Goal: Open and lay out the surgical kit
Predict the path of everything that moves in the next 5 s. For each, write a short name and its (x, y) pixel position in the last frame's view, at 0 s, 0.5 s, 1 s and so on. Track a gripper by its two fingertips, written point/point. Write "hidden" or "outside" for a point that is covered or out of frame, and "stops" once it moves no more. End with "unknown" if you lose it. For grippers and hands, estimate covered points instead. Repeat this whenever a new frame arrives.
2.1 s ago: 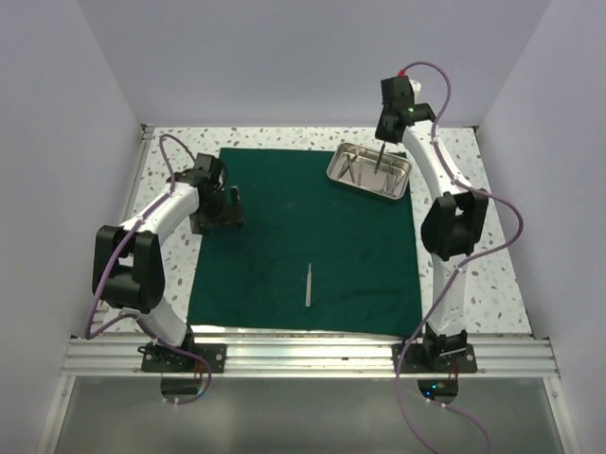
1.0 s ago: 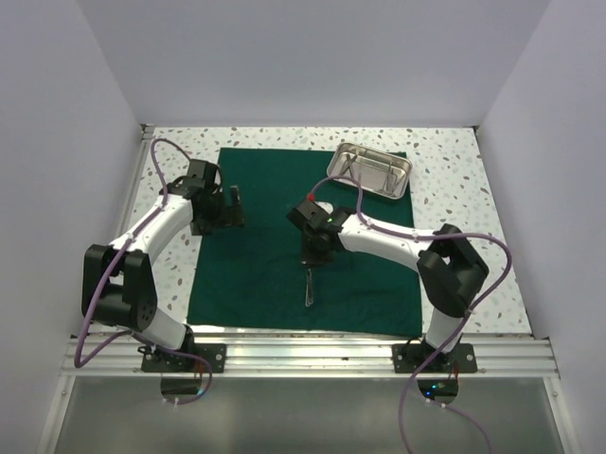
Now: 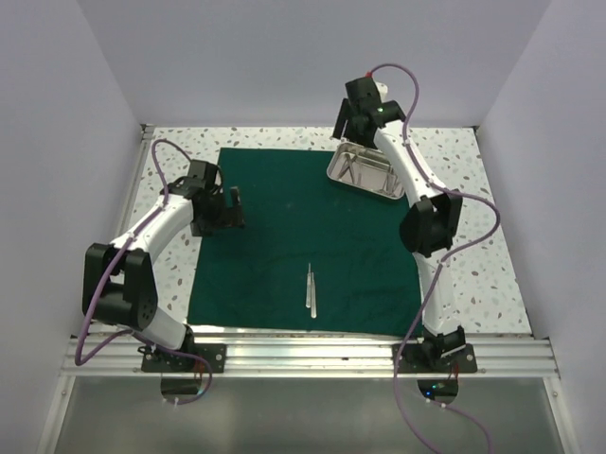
flat steel scalpel handle: (360, 171) (360, 171) (360, 171) (360, 171) (361, 171) (362, 173) (363, 173) (357, 181) (335, 238) (317, 290) (318, 295)
robot's left gripper: (212, 234)/(243, 227) (214, 238)/(244, 231) (215, 241)/(245, 234) (216, 240)/(245, 234) (215, 240)/(245, 233) (215, 240)/(245, 233) (214, 237)/(243, 231) (212, 231)/(242, 224) (212, 230)/(242, 223) (213, 207)/(243, 200) (253, 144)/(283, 139)
robot's right gripper: (340, 138)/(364, 145) (359, 152)/(378, 157) (358, 159)/(375, 164) (363, 159)/(374, 161) (366, 163)/(368, 163) (368, 164)/(368, 164) (373, 146)/(373, 146) (371, 150)/(371, 150) (316, 251)/(316, 251) (309, 270)/(314, 269) (312, 240)/(346, 237)

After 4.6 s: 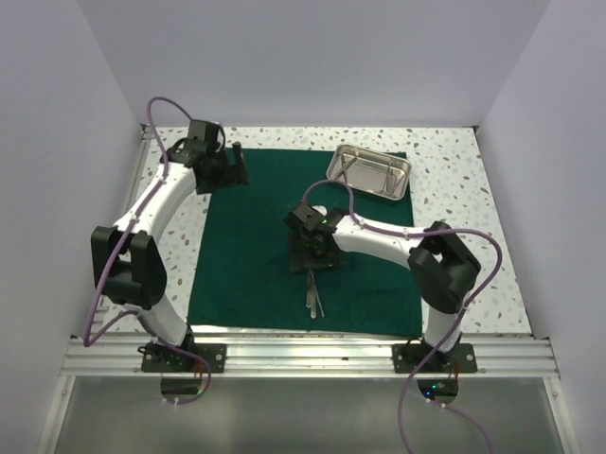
steel instrument tray: (368, 172) (368, 172) (368, 172) (368, 172) (367, 173) (363, 174) (359, 174) (354, 175) stops
thin steel tweezers: (345, 169) (345, 169) (345, 169) hidden hidden hidden hidden (342, 179) (337, 189) (329, 204) (319, 225)
broad steel tweezers: (347, 168) (347, 168) (347, 168) hidden hidden hidden hidden (348, 160) (350, 154) (350, 141) (332, 113)
thin steel tweezers: (346, 167) (346, 167) (346, 167) hidden hidden hidden hidden (347, 160) (348, 155) (349, 143) (335, 115)
robot's left gripper: (217, 190)/(247, 183) (275, 137)/(304, 134) (336, 157)/(363, 159) (339, 173)/(365, 177) (328, 176)/(355, 181) (327, 177)/(335, 179) (331, 176)/(331, 176) (347, 166)/(347, 166) (331, 161)/(332, 160) (350, 148)/(351, 148) (336, 125)/(337, 125)
robot's right gripper: (299, 271)/(327, 267) (325, 223)/(361, 222) (367, 223)/(406, 225) (376, 226)/(415, 228) (377, 224)/(415, 225) (375, 222)/(412, 223) (372, 222)/(408, 223) (367, 221)/(403, 221) stops

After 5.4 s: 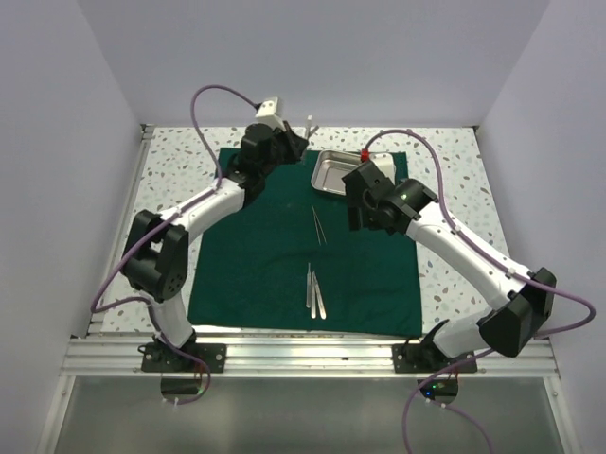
broad steel tweezers: (307, 131) (319, 155) (337, 166) (346, 170) (348, 171) (348, 173) (348, 174) (348, 176) (348, 178) (343, 181) (309, 202)
thin steel tweezers: (309, 135) (322, 155) (340, 165) (350, 168) (353, 169) (354, 170) (354, 170) (354, 171) (354, 173) (353, 171) (348, 166)
robot's left gripper: (307, 142)/(307, 142) (323, 158)/(323, 158) (345, 172)/(345, 172) (350, 170)/(350, 170) (352, 170)/(353, 170) (351, 170)/(351, 170) (352, 167)/(352, 167) (352, 171)/(352, 171) (352, 172)/(352, 172) (348, 172)/(348, 172) (338, 156)/(339, 156)
robot's right gripper: (361, 220)/(395, 217) (336, 162)/(368, 163) (369, 159)/(398, 167) (357, 151)/(375, 157) (350, 153)/(365, 158) (354, 163)/(363, 166) (359, 164)/(365, 166) (357, 166)/(360, 167) (358, 167)/(358, 167) (361, 164)/(361, 164) (366, 152)/(366, 152)

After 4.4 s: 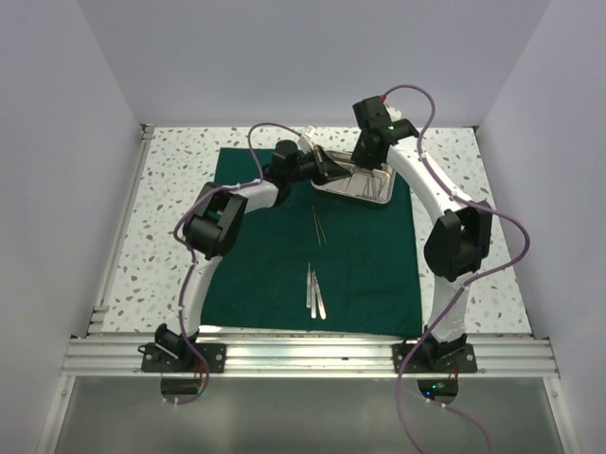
broad steel tweezers: (347, 178) (313, 199) (279, 221) (245, 243) (242, 269) (240, 281) stops
thin steel tweezers: (353, 171) (349, 167) (344, 162) (340, 158) (339, 160) (303, 197) (268, 245) (258, 267) (250, 286) stops
robot's left gripper: (349, 173)/(349, 173) (341, 162)/(341, 162) (289, 133)/(289, 133) (244, 245)/(245, 245) (234, 276)/(241, 275) (226, 248)/(260, 241) (207, 187)/(245, 180) (195, 169)/(235, 162) (202, 167)/(242, 162) (256, 177)/(288, 177) (302, 198)/(329, 201)
robot's right gripper: (361, 165)/(361, 165) (366, 153)/(366, 153) (358, 158)/(358, 158) (349, 150)/(349, 150) (350, 151)/(350, 151) (311, 170)/(311, 170) (268, 247)/(268, 247) (251, 275)/(251, 275) (228, 249)/(258, 251) (361, 140)/(397, 148) (382, 186)/(420, 189)

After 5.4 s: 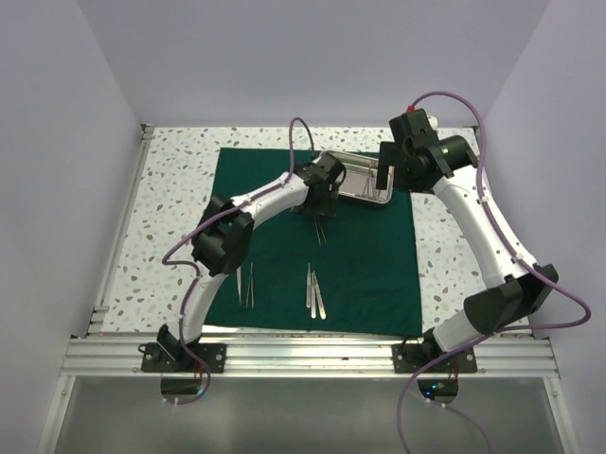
thin steel tweezers: (319, 225) (314, 225) (316, 209) (255, 258) (249, 277) (246, 288) stops
ring-handled steel forceps: (367, 184) (367, 184) (367, 184) (367, 184) (367, 184) (367, 184) (367, 183) (366, 182) (364, 171) (374, 183) (384, 272)
robot's left gripper: (303, 213)/(326, 216) (312, 222)/(317, 223) (318, 202)/(318, 202) (259, 243)/(259, 243) (234, 260)/(268, 261) (235, 241)/(269, 245) (229, 234)/(262, 237) (228, 232)/(261, 235) (234, 226)/(266, 228) (234, 221)/(267, 224) (250, 203)/(282, 205)
robot's right gripper: (388, 186)/(426, 189) (389, 187)/(427, 190) (385, 183)/(422, 186) (355, 154)/(388, 158) (351, 166)/(376, 169) (361, 168)/(376, 171) (369, 169)/(376, 171) (371, 169)/(371, 169) (370, 152)/(370, 152) (381, 154)/(381, 154) (387, 248)/(387, 248)

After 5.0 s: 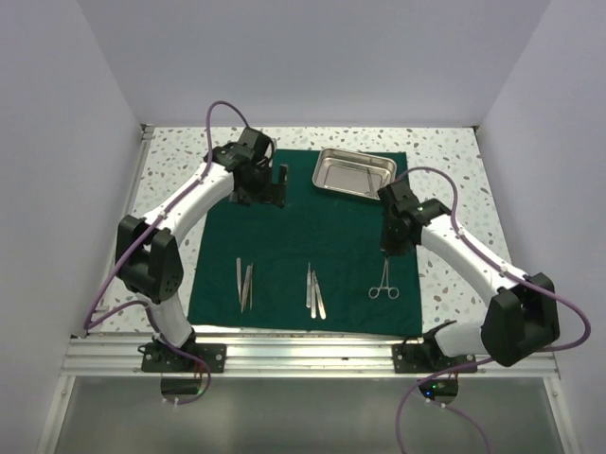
ring-handled steel forceps: (384, 279) (382, 300) (379, 304) stops
robot's left gripper: (251, 204)/(282, 206) (247, 215)/(278, 218) (245, 217)/(276, 220) (242, 218)/(274, 222) (232, 218)/(264, 221) (228, 216)/(259, 217) (227, 215)/(259, 216) (226, 216)/(258, 217) (225, 218)/(257, 219) (224, 223)/(255, 224) (225, 224)/(256, 225)
robot's right gripper: (387, 252)/(387, 252) (385, 277)/(385, 277) (373, 227)/(395, 230) (370, 166)/(383, 168) (371, 167)/(383, 170) (373, 177)/(383, 180) (367, 171)/(379, 174) (354, 166)/(370, 170) (360, 173)/(367, 175) (367, 176)/(368, 176) (366, 173)/(366, 173)

